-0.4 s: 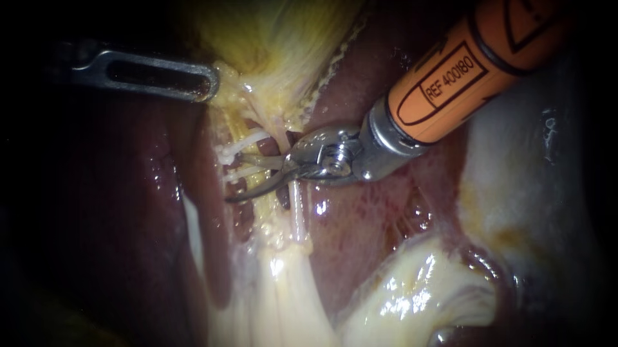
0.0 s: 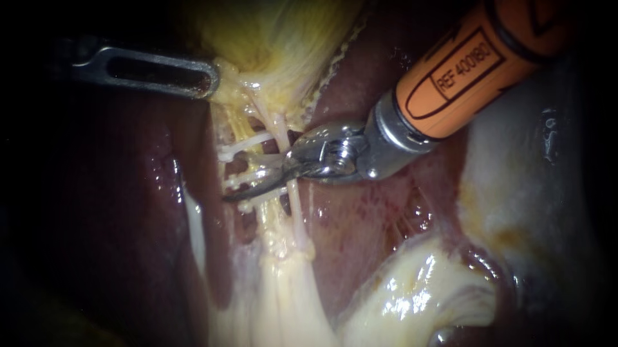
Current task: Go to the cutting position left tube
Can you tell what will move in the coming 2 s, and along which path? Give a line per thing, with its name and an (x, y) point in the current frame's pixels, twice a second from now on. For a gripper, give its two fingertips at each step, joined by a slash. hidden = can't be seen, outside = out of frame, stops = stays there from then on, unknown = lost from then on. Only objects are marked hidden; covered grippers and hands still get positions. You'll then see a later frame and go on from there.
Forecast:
yellowish tube with white clips: (257, 175) (245, 176) (245, 176) (242, 176) (238, 176)
right gripper (scissors): (238, 156)/(222, 198) (246, 163)/(235, 213) (264, 155)/(255, 201) (251, 160)/(233, 200) (241, 160)/(211, 196)

